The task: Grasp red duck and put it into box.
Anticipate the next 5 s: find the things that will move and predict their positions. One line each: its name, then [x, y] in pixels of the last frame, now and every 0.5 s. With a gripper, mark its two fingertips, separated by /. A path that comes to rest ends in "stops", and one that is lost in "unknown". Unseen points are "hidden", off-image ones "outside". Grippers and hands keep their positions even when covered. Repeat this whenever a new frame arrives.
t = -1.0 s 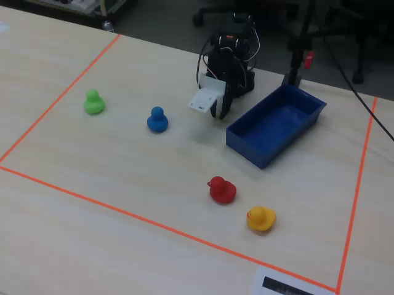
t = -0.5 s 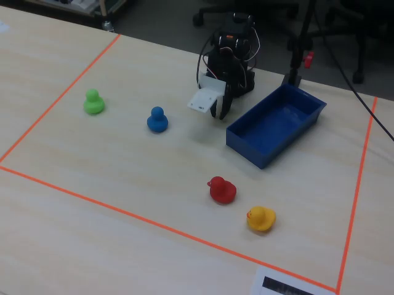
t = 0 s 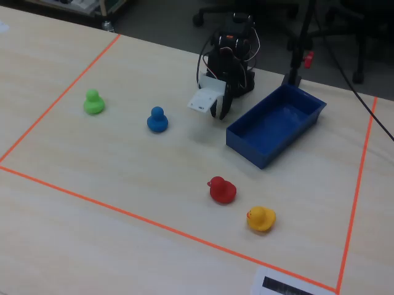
red duck: [222, 191] [222, 191] [222, 191] [222, 191] [222, 191] [222, 191] [222, 191] [222, 190] [220, 189] [223, 165] [239, 123]
gripper: [216, 119]/[218, 120] [216, 119]/[218, 120] [216, 119]/[218, 120] [216, 119]/[218, 120] [215, 118]/[216, 119] [203, 112]/[224, 118] [196, 151]/[223, 163] [210, 178]/[238, 189] [209, 189]/[235, 200] [203, 184]/[207, 186] [241, 119]/[245, 121]

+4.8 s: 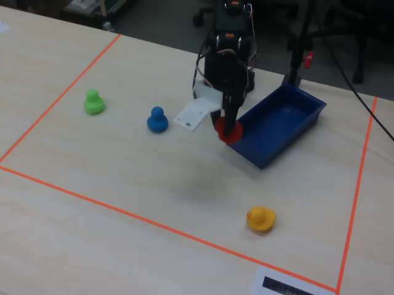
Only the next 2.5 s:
red duck: [229, 130] [255, 112] [271, 107] [270, 118] stops
gripper: [218, 137]/[221, 139] [255, 109]/[258, 111] [262, 104]/[266, 106] [261, 108]/[279, 115] [179, 131]/[179, 131] [201, 126]/[201, 126]

